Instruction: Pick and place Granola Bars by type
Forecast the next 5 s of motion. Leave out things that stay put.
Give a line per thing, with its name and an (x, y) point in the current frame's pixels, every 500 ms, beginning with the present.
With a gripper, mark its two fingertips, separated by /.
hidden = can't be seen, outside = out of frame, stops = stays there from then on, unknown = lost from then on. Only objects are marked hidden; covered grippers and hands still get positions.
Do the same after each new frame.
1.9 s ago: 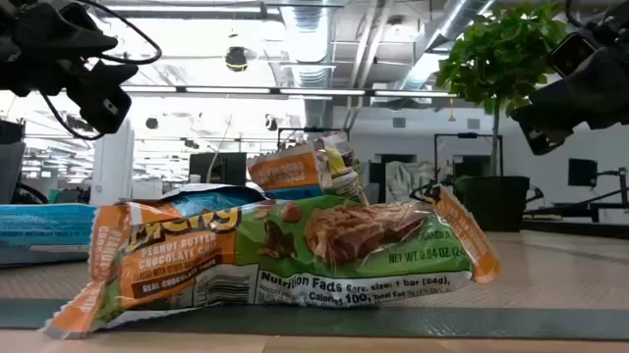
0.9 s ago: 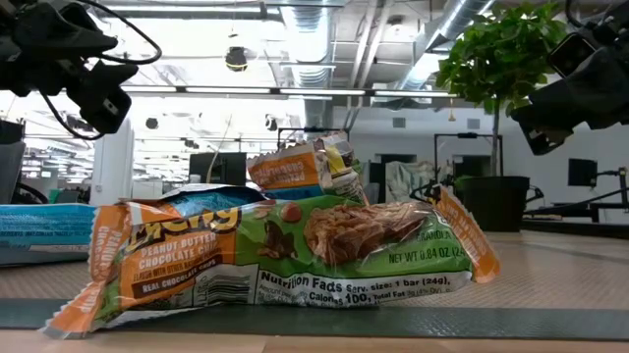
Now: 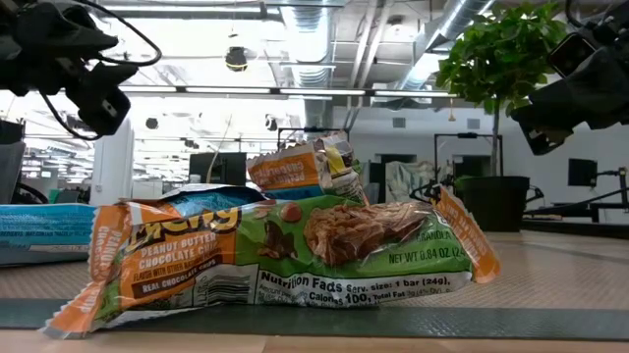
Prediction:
robot's left gripper: (133, 65)/(117, 43) (158, 76)/(153, 54) (163, 58)/(160, 37) (167, 61)/(164, 43) (178, 90)/(183, 81) (186, 94)/(193, 89) (183, 100)/(190, 95) (180, 102)/(187, 97) stops
robot's right gripper: (528, 105)/(512, 119) (528, 105)/(512, 119) (518, 66)/(503, 85) outside/(503, 14) (435, 48)/(437, 64) (344, 108)/(350, 113) (318, 176)/(323, 177) (313, 209)/(320, 207) (311, 224)/(321, 220) (315, 221)/(316, 220) (317, 221)/(318, 221)

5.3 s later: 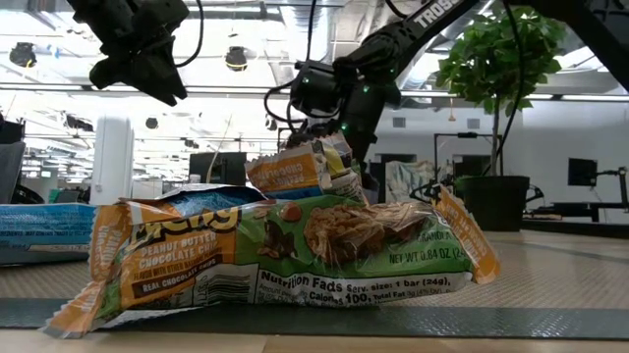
robot's left gripper: (177, 104)/(184, 99) (177, 104)/(183, 100) (176, 105)/(182, 100) (177, 105)/(182, 100) (176, 105)/(182, 100) (174, 106)/(179, 101) (172, 107)/(176, 101) (170, 108)/(174, 102) stops
robot's right gripper: (318, 222)/(318, 222) (320, 219)/(320, 219) (305, 149)/(305, 149) (323, 106)/(323, 106) (306, 90)/(306, 90) (300, 167)/(314, 177) (292, 182)/(324, 200) (303, 201)/(336, 214) (306, 223)/(333, 230) (304, 222)/(307, 223) (294, 139)/(297, 141)

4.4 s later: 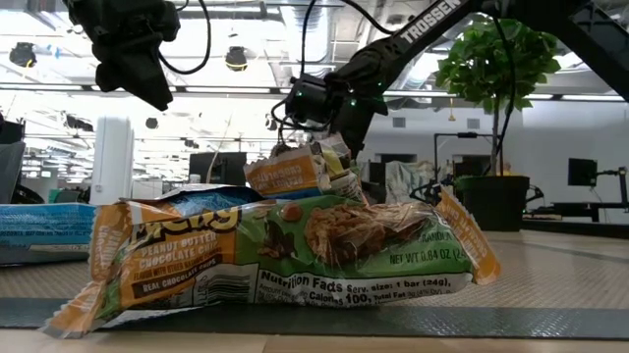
robot's left gripper: (167, 109)/(170, 103) (167, 109)/(170, 103) (167, 109)/(170, 103) (167, 109)/(171, 103) (167, 109)/(171, 103) (167, 109)/(170, 103) (178, 98)/(179, 91) stops
robot's right gripper: (307, 224)/(311, 225) (287, 148)/(290, 151) (321, 143)/(325, 145) (316, 140)/(327, 147) (287, 108)/(296, 120) (274, 107)/(277, 114) (282, 178)/(282, 177) (264, 212)/(265, 207) (276, 233)/(276, 229) (281, 195)/(282, 195) (329, 150)/(330, 150)

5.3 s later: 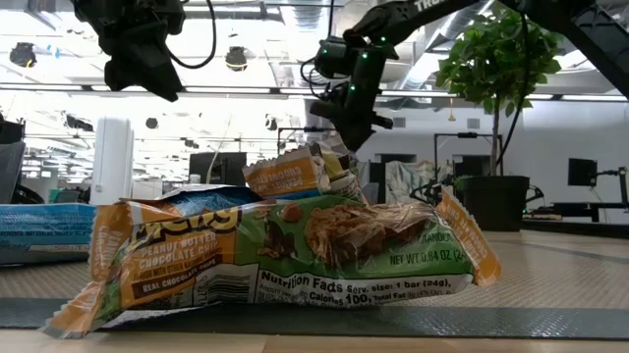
purple granola bar: (342, 147) (340, 147) (329, 149) hidden hidden hidden hidden hidden hidden hidden hidden
robot's left gripper: (177, 99)/(180, 92) (177, 99)/(180, 92) (177, 99)/(180, 92) (177, 99)/(180, 92) (178, 99)/(181, 91) (179, 98)/(182, 90) (178, 98)/(182, 90) (179, 98)/(183, 90) (201, 79)/(202, 70) (219, 65)/(222, 58) (222, 61)/(224, 54)
robot's right gripper: (341, 156)/(344, 156) (339, 156)/(343, 156) (320, 150)/(329, 153) (332, 128)/(331, 140) (382, 135)/(377, 146) (350, 190)/(348, 192) (343, 227)/(342, 224) (340, 224)/(340, 224) (299, 167)/(301, 168) (338, 164)/(340, 165) (334, 164)/(344, 166)

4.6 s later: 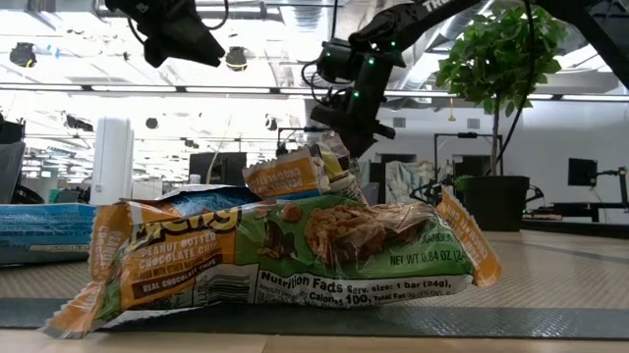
blue and red granola bar: hidden hidden hidden hidden hidden hidden (413, 190) (479, 94) (588, 27) hidden hidden
robot's left gripper: (221, 62)/(223, 56) (222, 60)/(224, 53) (221, 58)/(223, 49) (227, 68)/(228, 57) (245, 74)/(243, 62) (243, 60)/(236, 50) (243, 61)/(236, 50) (251, 55)/(246, 44) (279, 28)/(276, 15) outside outside
robot's right gripper: (340, 165)/(343, 166) (327, 162)/(337, 165) (368, 112)/(368, 120) (430, 142)/(445, 150) (413, 196)/(443, 206) (414, 240)/(459, 249) (425, 239)/(435, 242) (450, 113)/(454, 116) outside outside outside

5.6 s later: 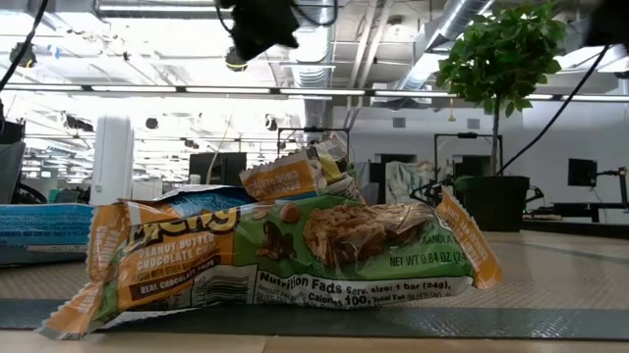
blue and red granola bar: hidden hidden hidden hidden hidden hidden (378, 142) (497, 25) (591, 9) hidden hidden
robot's left gripper: (296, 45)/(295, 32) (252, 89)/(251, 80) (214, 71)/(213, 62) (209, 62)/(208, 53) (209, 63)/(206, 55) (209, 63)/(205, 55) (218, 49)/(213, 39) outside outside outside outside
robot's right gripper: outside (425, 113)/(442, 132) (399, 180)/(416, 193) (372, 184)/(409, 205) (355, 226)/(400, 245) (348, 238)/(363, 244) (346, 152)/(351, 156) (494, 23)/(495, 25) outside outside outside

